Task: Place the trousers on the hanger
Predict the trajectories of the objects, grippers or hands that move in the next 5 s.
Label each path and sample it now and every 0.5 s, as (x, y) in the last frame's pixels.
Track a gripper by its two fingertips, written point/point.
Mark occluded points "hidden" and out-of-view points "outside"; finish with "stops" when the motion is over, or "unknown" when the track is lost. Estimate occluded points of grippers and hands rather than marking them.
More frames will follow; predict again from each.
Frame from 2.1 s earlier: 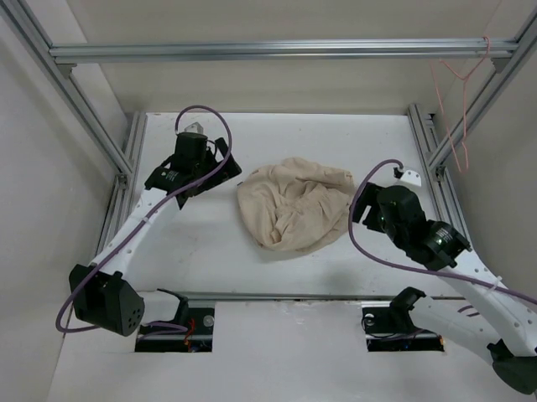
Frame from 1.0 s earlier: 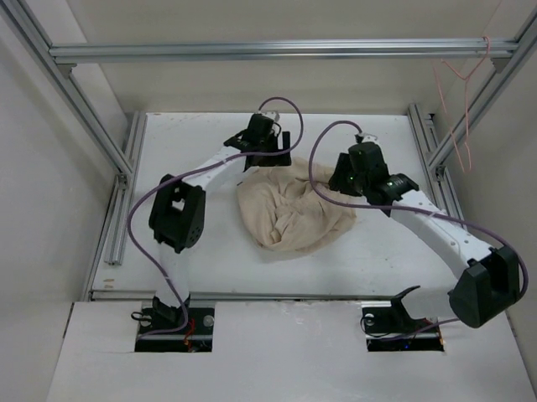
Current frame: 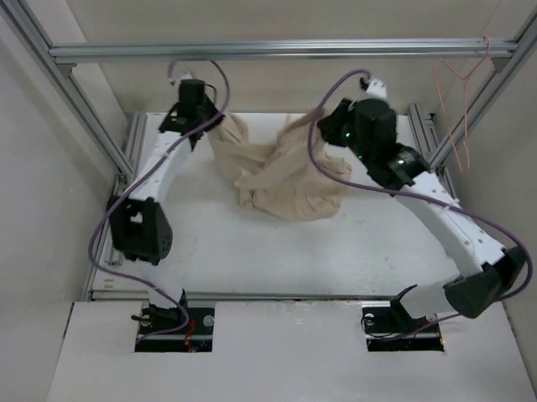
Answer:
beige trousers: (281, 169) (274, 184) (279, 194) (280, 196) (280, 196) (280, 197) (277, 200) (277, 203) (276, 204) (274, 211) (274, 216)
robot's left gripper: (219, 116)/(221, 115) (153, 143)/(156, 139) (165, 197)/(175, 184) (204, 191)/(216, 183) (192, 192)/(207, 182) (199, 189)/(201, 187) (188, 181)/(189, 180) (169, 196)/(170, 194) (169, 200)/(170, 198) (160, 201)/(162, 200) (159, 191)/(172, 180)
robot's right gripper: (321, 121)/(322, 121) (361, 172)/(362, 172) (368, 210)/(388, 224) (362, 205)/(365, 206) (355, 213)/(363, 216) (329, 216)/(346, 218) (352, 244)/(352, 244) (331, 238)/(353, 243) (320, 238)/(324, 237) (365, 261)/(365, 261) (375, 249)/(382, 253)

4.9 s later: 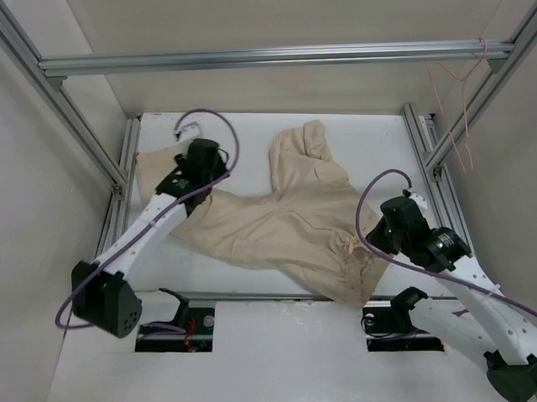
beige trousers: (274, 216) (274, 216) (274, 216) (272, 217) (266, 221) (266, 221) (266, 221) (267, 220) (275, 209) (284, 206) (284, 206)
robot's left gripper: (205, 173)/(223, 167) (272, 158)/(292, 160) (265, 150)/(281, 150) (264, 147)/(266, 147) (217, 174)/(219, 172) (189, 191)/(207, 181) (242, 157)/(266, 161) (252, 159)/(272, 165) (247, 156)/(268, 161) (247, 158)/(269, 163) (260, 149)/(280, 153)
robot's right gripper: (368, 236)/(368, 236) (345, 225)/(351, 228) (340, 235)/(351, 240) (341, 239)/(357, 248) (357, 238)/(365, 244) (357, 228)/(372, 239) (359, 223)/(372, 232) (377, 221)/(388, 231) (378, 216)/(379, 216) (415, 183)/(421, 192) (367, 193)/(385, 208)

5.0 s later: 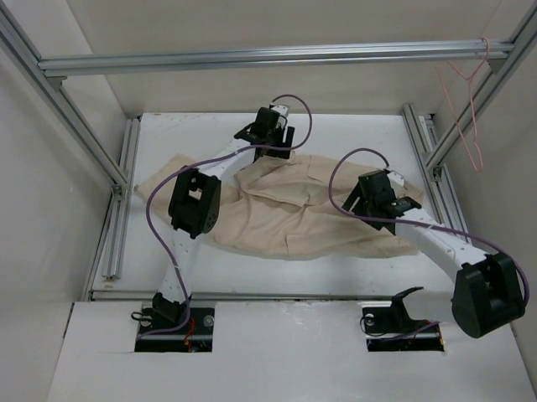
beige trousers: (284, 206) (283, 204) (278, 198) (275, 197) stops
pink wire hanger: (464, 101) (453, 102) (460, 102) (453, 102) (459, 102) (454, 102) (458, 102) (458, 102) (449, 102) stops
robot's left gripper: (270, 149)/(288, 154) (258, 145)/(259, 145) (167, 135)/(168, 134) (160, 134)/(176, 117) (161, 148)/(178, 133) (171, 154)/(173, 153) (159, 130)/(182, 125) (148, 168)/(165, 153) (154, 160)/(156, 152) (162, 170)/(161, 153) (162, 155)/(162, 151)
robot's right gripper: (347, 206)/(366, 218) (342, 211)/(360, 221) (340, 213)/(358, 223) (342, 212)/(361, 221) (350, 209)/(365, 217) (353, 202)/(371, 213) (351, 198)/(369, 211) (344, 201)/(359, 210) (334, 206)/(350, 213) stops

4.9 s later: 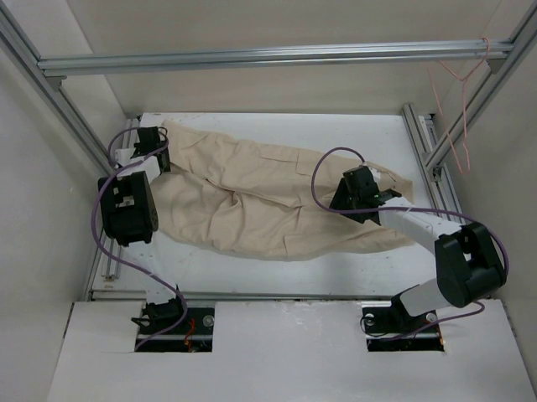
beige trousers: (272, 196) (272, 196) (270, 196) (270, 196) (275, 196) (281, 196) stops
robot's left gripper: (164, 162)/(163, 149) (155, 134)/(155, 131) (146, 156)/(159, 142) (159, 152)/(176, 135) (184, 196)/(203, 179) (146, 223)/(157, 205) (151, 228)/(159, 214) (138, 216)/(139, 215) (118, 216)/(119, 213) (118, 205)/(119, 202) (105, 209)/(105, 207)
robot's right gripper: (331, 208)/(347, 215) (342, 198)/(359, 208) (359, 191)/(376, 204) (382, 196)/(398, 210) (415, 200)/(417, 203) (391, 180)/(407, 197) (355, 203)/(374, 215) (383, 219)/(385, 221) (406, 238)/(416, 252) (403, 245)/(405, 247) (403, 239)/(406, 245)

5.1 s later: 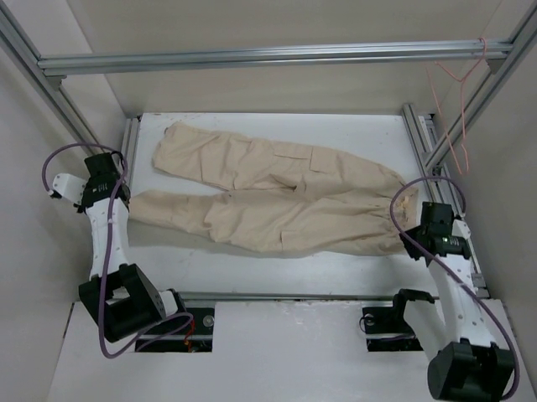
beige trousers: (280, 193) (279, 195) (279, 198) (275, 181) (275, 177) (283, 173) (286, 170) stops
pink wire hanger: (453, 103) (454, 103) (453, 103) (454, 103) (454, 103) (453, 101) (441, 76) (437, 74) (447, 91) (444, 102) (445, 92)
robot's left gripper: (105, 209)/(105, 207) (118, 202)/(119, 200) (110, 206)/(111, 204) (123, 156)/(124, 154) (134, 134)/(135, 132) (141, 122)/(141, 120) (153, 112)/(158, 102) (145, 154)/(157, 133) (166, 191)/(176, 172) (170, 162)/(173, 152) (172, 158)/(172, 157)
robot's right gripper: (403, 239)/(406, 245) (394, 239)/(396, 242) (403, 246)/(403, 246) (416, 216)/(416, 216) (416, 201)/(416, 201) (415, 181)/(415, 181) (410, 163)/(413, 179) (396, 155)/(403, 176) (389, 171)/(400, 195) (387, 179)/(399, 202) (387, 196)/(399, 219)

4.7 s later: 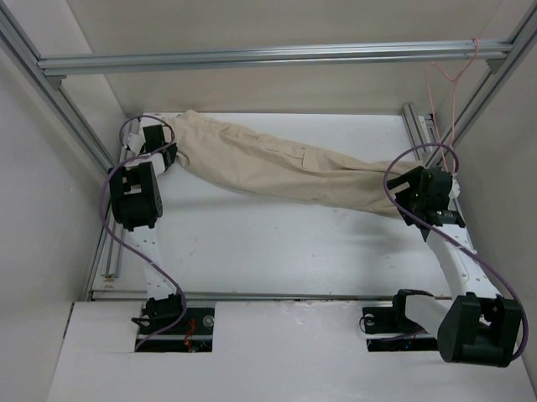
beige trousers: (289, 168) (287, 170) (284, 180) (283, 206) (283, 219) (283, 220) (283, 220) (283, 220) (280, 216) stops
pink wire hanger: (445, 102) (446, 82) (446, 81) (455, 100) (450, 95) (452, 101) (452, 104) (449, 103) (454, 102) (456, 102) (449, 102)
robot's left gripper: (173, 153)/(174, 151) (166, 166)/(167, 165) (160, 183)/(161, 182) (142, 219)/(143, 218) (129, 230)/(141, 205) (166, 181)/(177, 171) (187, 181)/(205, 172) (201, 181)/(206, 179) (206, 178)/(216, 174) (195, 185)/(207, 180) (183, 208)/(193, 200)
robot's right gripper: (387, 183)/(399, 206) (388, 205)/(397, 223) (390, 201)/(390, 201) (399, 245)/(399, 245) (405, 227)/(414, 250) (395, 202)/(397, 203) (384, 181)/(398, 192) (397, 188)/(397, 188) (408, 170)/(408, 170) (387, 157)/(405, 174) (332, 183)/(334, 184)

